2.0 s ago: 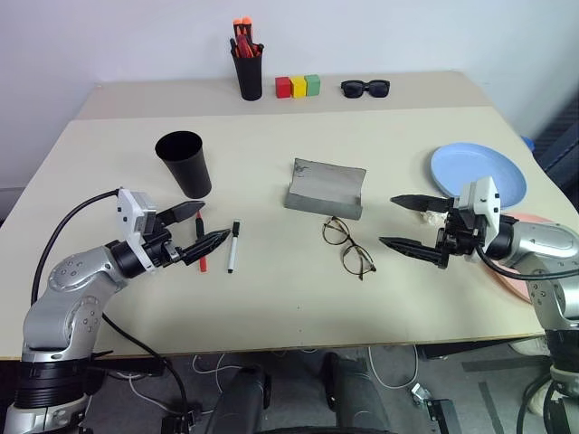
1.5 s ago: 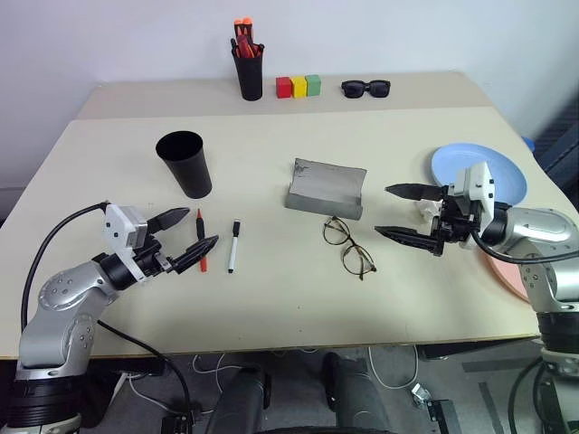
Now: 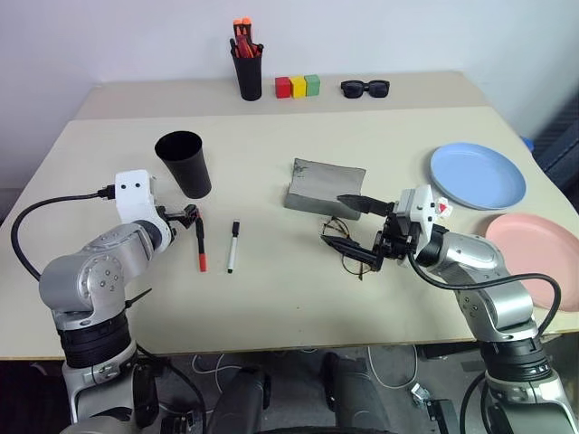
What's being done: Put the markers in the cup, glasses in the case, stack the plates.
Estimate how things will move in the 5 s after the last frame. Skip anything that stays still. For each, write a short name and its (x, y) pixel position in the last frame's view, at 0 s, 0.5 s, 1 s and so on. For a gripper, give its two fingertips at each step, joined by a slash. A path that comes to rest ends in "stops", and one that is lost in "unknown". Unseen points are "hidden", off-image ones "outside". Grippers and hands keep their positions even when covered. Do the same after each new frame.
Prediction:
red and black marker: (201, 241) (201, 241) (201, 241) (192, 181) (178, 81) (139, 74) (166, 107) (176, 130) (185, 150) (193, 166) (193, 166)
left gripper: (163, 207)/(194, 211) (179, 219)/(208, 221) (195, 225)/(209, 226) (189, 161)/(198, 162) (175, 53)/(182, 54) (131, 48)/(140, 49) (158, 85)/(167, 86) (178, 123)/(193, 125) (201, 175)/(228, 178) (222, 225)/(252, 229) (229, 226)/(245, 228)
right gripper: (337, 197)/(320, 236) (337, 196)/(320, 235) (338, 195)/(320, 234) (343, 184)/(325, 222) (351, 171)/(332, 206) (350, 171)/(331, 204) (348, 170)/(328, 206) stops

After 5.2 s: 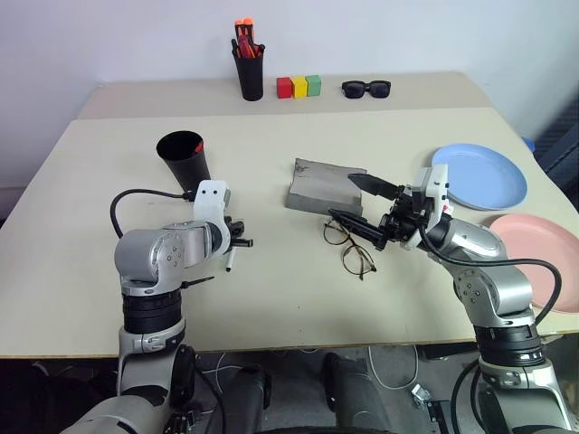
white marker with black cap: (234, 246) (221, 164) (159, 84) (169, 130) (190, 165) hidden hidden hidden hidden hidden hidden
gray glasses case: (326, 189) (326, 189) (326, 189) (326, 189) (326, 189) (326, 189) (325, 191) (316, 193) (287, 199) (265, 214) (266, 214)
left gripper: (233, 227)/(242, 228) (220, 139)/(227, 141) (149, 54)/(158, 56) (153, 96)/(168, 98) (170, 98)/(210, 112) (285, 124)/(304, 159) (318, 185)/(325, 212) (311, 205)/(315, 216) (284, 216)/(287, 223) (264, 228)/(264, 244) (268, 208)/(265, 241)
right gripper: (347, 175)/(327, 211) (347, 175)/(327, 210) (346, 174)/(326, 209) (344, 173)/(324, 209) (344, 174)/(324, 210) (347, 173)/(326, 210) (353, 178)/(330, 212) (355, 178)/(331, 212) (353, 178)/(330, 212) (350, 176)/(327, 211) (359, 191)/(337, 224)

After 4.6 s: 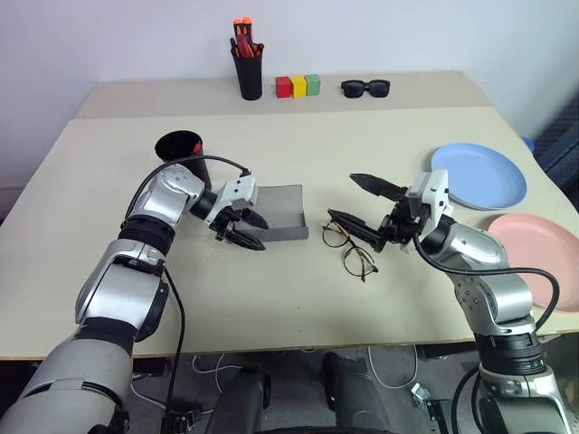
round-framed eyeglasses: (349, 247) (349, 247) (349, 247) (354, 243) (362, 236) (370, 230) (306, 181) (252, 185) (257, 205) (262, 224) (262, 229)
left gripper: (269, 228)/(266, 249) (268, 203)/(264, 240) (239, 206)/(240, 243) (226, 207)/(228, 246) (222, 208)/(225, 248) (219, 209)/(221, 250) (204, 212)/(210, 251) (195, 214)/(205, 252) (196, 213)/(207, 252) (197, 212)/(208, 252) (197, 202)/(211, 239)
right gripper: (349, 175)/(327, 211) (362, 195)/(339, 227) (356, 200)/(338, 232) (358, 206)/(344, 232) (365, 212)/(356, 230) (372, 218)/(367, 227) (311, 173)/(306, 178) (259, 176)/(255, 181) (263, 196)/(260, 203) (267, 217)/(264, 225) (268, 191)/(258, 216)

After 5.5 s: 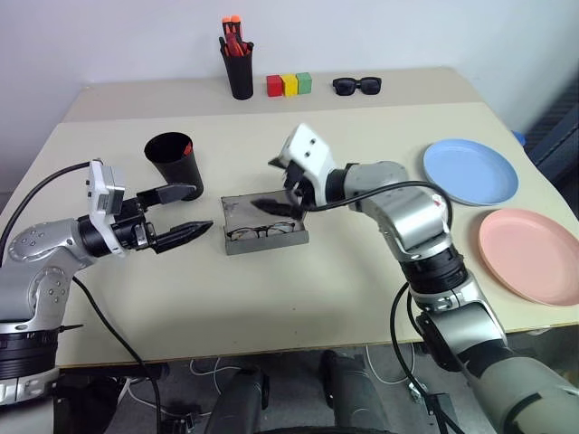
gray glasses case: (264, 222) (264, 222) (264, 222) (265, 227) (267, 239) (270, 244) stops
pink plate: (537, 257) (537, 257) (537, 257) (537, 257) (537, 257) (541, 260) (544, 261) (544, 260) (558, 250) (572, 205) (500, 167)
left gripper: (197, 188)/(214, 222) (226, 165)/(235, 178) (256, 171)/(258, 175) (262, 188)/(264, 191) (267, 213)/(270, 217) (270, 184)/(281, 194) (270, 168)/(281, 195) (271, 176)/(276, 213) (271, 179)/(276, 216) (271, 174)/(278, 212) (257, 178)/(269, 218)
right gripper: (268, 163)/(251, 202) (290, 166)/(268, 204) (298, 177)/(276, 216) (295, 180)/(273, 218) (297, 179)/(274, 217) (310, 169)/(285, 205) (414, 184)/(378, 209) (498, 228)/(460, 248) (527, 246)/(504, 262) (536, 215)/(531, 223) (466, 181)/(462, 190)

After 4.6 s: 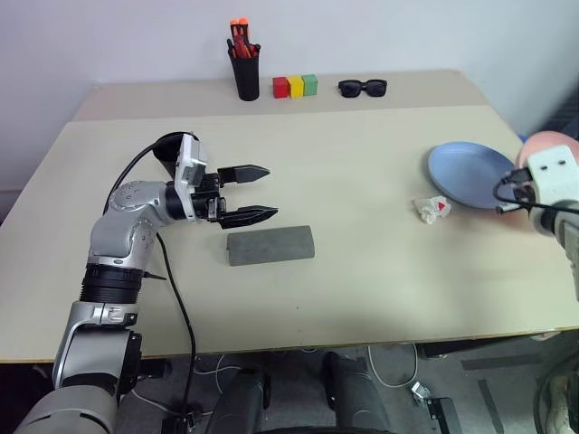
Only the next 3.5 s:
pink plate: (565, 172) (484, 165) (479, 173) stops
crumpled white tissue: (434, 210) (434, 210) (434, 210) (431, 205) (434, 186) (449, 182) (460, 179) (463, 181)
left gripper: (271, 172)/(279, 210) (253, 180)/(267, 220) (255, 175)/(269, 215) (257, 176)/(270, 215) (257, 175)/(271, 214) (255, 177)/(270, 216) (250, 183)/(265, 220) (216, 221)/(233, 257)
right gripper: (525, 187)/(520, 195) (451, 180)/(447, 188) (480, 131)/(440, 138) (455, 167)/(433, 175) (441, 183)/(432, 191) (471, 143)/(442, 152) (452, 110)/(414, 132) (365, 201)/(356, 242)

